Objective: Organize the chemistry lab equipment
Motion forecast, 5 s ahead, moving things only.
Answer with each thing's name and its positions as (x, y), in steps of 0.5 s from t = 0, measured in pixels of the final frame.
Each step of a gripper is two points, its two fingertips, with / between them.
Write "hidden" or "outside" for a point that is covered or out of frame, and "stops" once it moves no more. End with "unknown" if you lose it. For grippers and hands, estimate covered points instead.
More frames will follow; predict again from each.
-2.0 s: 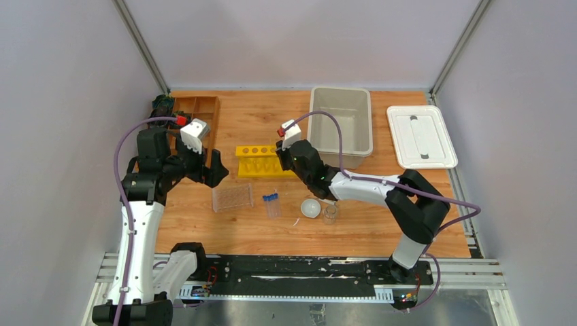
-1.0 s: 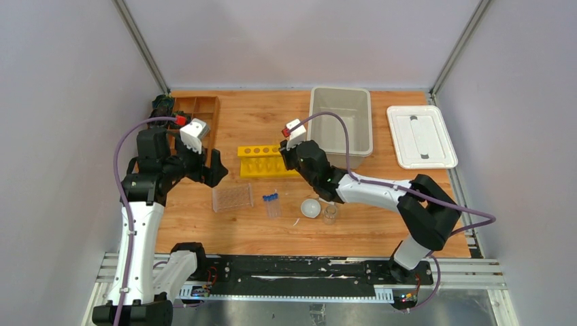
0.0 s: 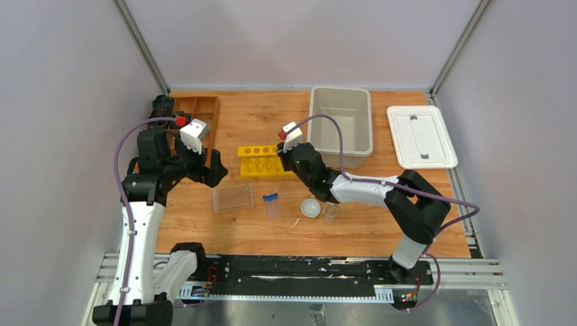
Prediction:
robot's right gripper: (279, 149)/(281, 148) (282, 149)/(284, 148) (282, 147)/(284, 146) (281, 151)/(283, 150) (281, 154)/(282, 152) (282, 156)/(283, 155) (281, 158)/(284, 156) (276, 154)/(285, 149) (271, 194)/(274, 193) (277, 200)/(279, 198) (280, 199)/(281, 198)

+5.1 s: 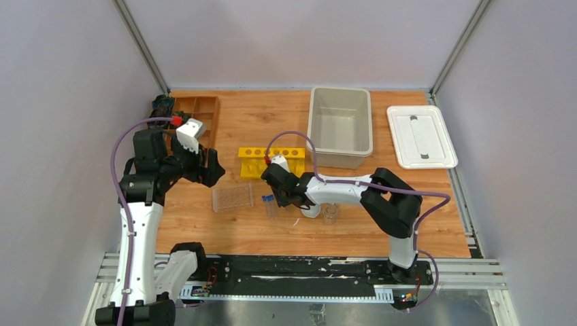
blue-capped test tube: (277, 204) (259, 170) (227, 160) (224, 158) (223, 160) (225, 162) (230, 167) (231, 177) (220, 188) (218, 192) (218, 193)
robot's left gripper: (201, 159)/(225, 169) (212, 159)/(232, 172) (224, 164)/(236, 173) (228, 168)/(230, 170) (226, 170)/(228, 172) (226, 172)/(228, 174) (210, 164)/(227, 176) (186, 160)/(207, 164) (178, 151)/(200, 154) stops
robot's right gripper: (282, 199)/(282, 198) (253, 158)/(253, 158) (225, 155)/(225, 155) (220, 153)/(227, 151) (219, 145)/(229, 142) (221, 157)/(224, 155) (236, 160)/(237, 160) (229, 175)/(229, 175) (215, 184)/(215, 183) stops

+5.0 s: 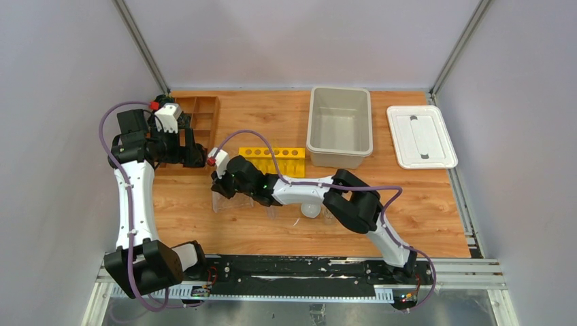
blue-capped test tube: (273, 205) (273, 205) hidden hidden hidden (273, 205) (273, 205) (273, 205) (274, 204) (277, 197) (253, 178)
robot's left gripper: (178, 151)/(200, 154) (179, 151)/(201, 154) (179, 150)/(201, 154) (180, 151)/(202, 154) (180, 152)/(202, 155) (181, 153)/(203, 156) (192, 161)/(208, 164) (196, 168)/(211, 170) (196, 166)/(211, 169) (198, 166)/(213, 169) (211, 162)/(221, 168)
robot's right gripper: (213, 187)/(214, 187) (221, 185)/(221, 185) (228, 184)/(228, 184) (226, 190)/(227, 189) (224, 190)/(233, 180) (266, 185)/(273, 181) (271, 192)/(279, 188) (274, 197)/(281, 194) (278, 201)/(285, 198) (284, 197)/(284, 197) (250, 162)/(250, 162)

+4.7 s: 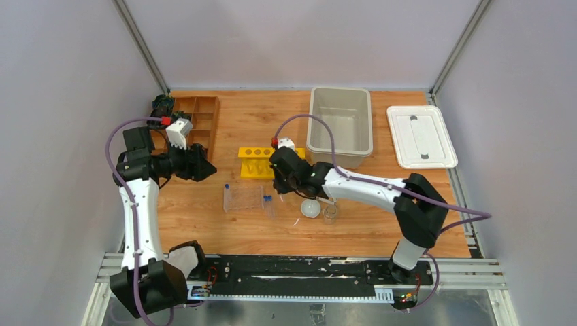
blue-capped test tube: (279, 191) (232, 168) (223, 162) (221, 162) (221, 162) (224, 163) (248, 182) (235, 195) (227, 201) stops
robot's left gripper: (202, 164)/(216, 168) (215, 162)/(224, 168) (223, 165)/(227, 169) (223, 167)/(225, 168) (222, 168)/(223, 169) (220, 168)/(224, 172) (198, 158)/(220, 168) (187, 161)/(211, 165) stops
robot's right gripper: (277, 185)/(277, 185) (229, 160)/(230, 160) (219, 154)/(219, 154) (216, 153)/(223, 151) (214, 155)/(222, 152) (217, 158)/(218, 158) (247, 176)/(248, 176) (229, 193)/(230, 192) (220, 195)/(220, 194) stops

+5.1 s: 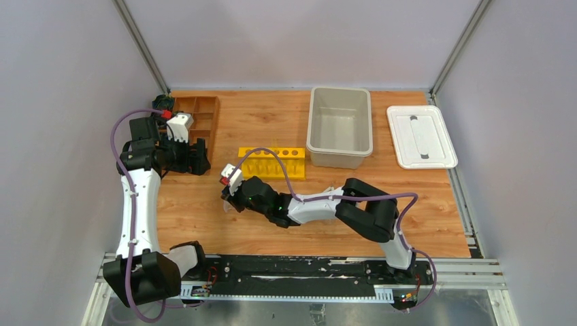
blue-capped test tube: hidden hidden hidden hidden (270, 206) (270, 206) (270, 206) (270, 206) (254, 188) (239, 169) (225, 152)
robot's left gripper: (185, 161)/(210, 165) (185, 160)/(210, 165) (185, 160)/(210, 165) (185, 160)/(210, 165) (184, 159)/(209, 164) (184, 158)/(209, 164) (184, 158)/(209, 164) (185, 158)/(210, 164) (194, 158)/(216, 166) (209, 158)/(224, 168) (218, 161)/(227, 169)
robot's right gripper: (223, 195)/(223, 194) (222, 194)/(222, 193) (224, 194)/(225, 193) (224, 201)/(231, 192) (249, 183)/(255, 178) (277, 204)/(282, 201) (270, 204)/(276, 201) (273, 202)/(276, 200) (270, 181)/(270, 181) (238, 149)/(238, 149) (223, 145)/(223, 145)

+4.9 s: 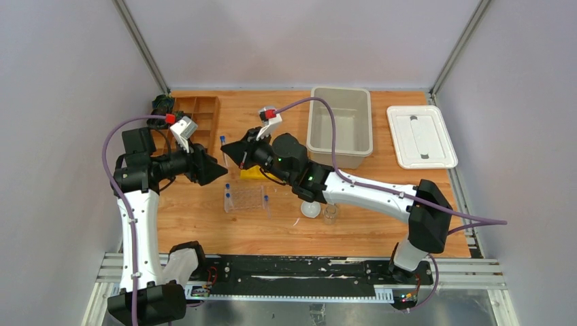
blue-capped test tube: (225, 152) (224, 153) (222, 153) (220, 153) (219, 153) (219, 153) (218, 153) (217, 152) (233, 159) (248, 175) (242, 190)
robot's left gripper: (217, 161)/(227, 169) (222, 164)/(227, 168) (223, 164)/(229, 171) (225, 165)/(226, 166) (222, 164)/(224, 166) (222, 166)/(224, 167) (221, 164)/(223, 166) (220, 164)/(222, 166) (211, 157)/(228, 170) (197, 154)/(218, 161) (194, 155)/(216, 161)
robot's right gripper: (224, 146)/(224, 146) (219, 146)/(219, 146) (216, 148)/(216, 148) (214, 153)/(221, 150) (212, 150)/(219, 147) (213, 153)/(220, 150) (213, 150)/(218, 148) (213, 146)/(214, 146) (235, 148)/(237, 147) (250, 170)/(251, 169) (240, 181)/(241, 180)

